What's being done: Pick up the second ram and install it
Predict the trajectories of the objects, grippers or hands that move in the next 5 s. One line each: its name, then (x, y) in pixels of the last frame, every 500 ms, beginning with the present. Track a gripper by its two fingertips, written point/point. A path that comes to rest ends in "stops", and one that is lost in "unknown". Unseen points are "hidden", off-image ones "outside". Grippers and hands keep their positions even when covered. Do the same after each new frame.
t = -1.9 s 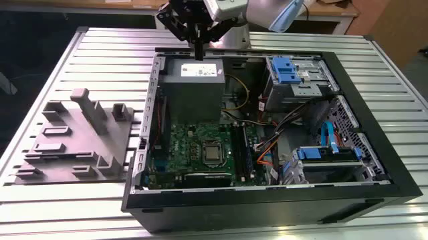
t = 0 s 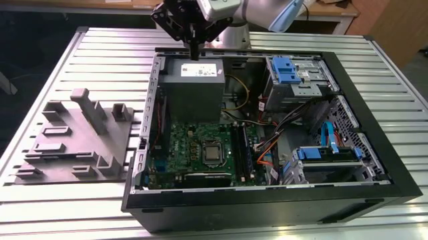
gripper: (195, 58)/(195, 58) (193, 58)/(193, 58) (190, 58)/(190, 58) (186, 58)/(185, 58) (181, 58)/(181, 58) (177, 58)/(177, 58) (174, 59)/(174, 59) (170, 59)/(170, 59) (167, 59)/(167, 59) (163, 59)/(163, 59) (160, 59)/(160, 59)

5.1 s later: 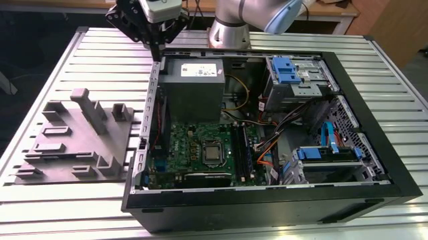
gripper: (159, 59)/(159, 59) (153, 59)/(153, 59) (146, 60)/(146, 60) (138, 60)/(138, 60) (130, 60)/(130, 60) (124, 60)/(124, 60) (118, 61)/(118, 61) (112, 61)/(112, 61) (107, 61)/(107, 61) (102, 62)/(102, 62) (96, 64)/(96, 64)

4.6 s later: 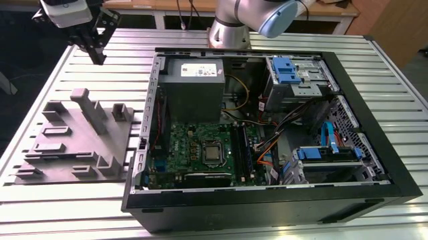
gripper: (101, 62)/(101, 62) (95, 64)/(95, 64) (91, 66)/(91, 66) (87, 69)/(87, 69) (84, 74)/(84, 74) (80, 78)/(80, 78) (76, 83)/(75, 83) (71, 87)/(71, 87) (66, 92)/(66, 92) (61, 96)/(61, 96) (56, 100)/(56, 100)

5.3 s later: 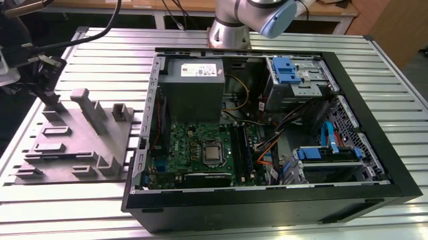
gripper: (54, 103)/(54, 103) (51, 108)/(51, 108) (49, 113)/(49, 113) (47, 117)/(47, 117) (45, 122)/(45, 122) (43, 125)/(43, 125) (43, 128)/(43, 128) (43, 129)/(43, 129) (43, 131)/(43, 131) stops

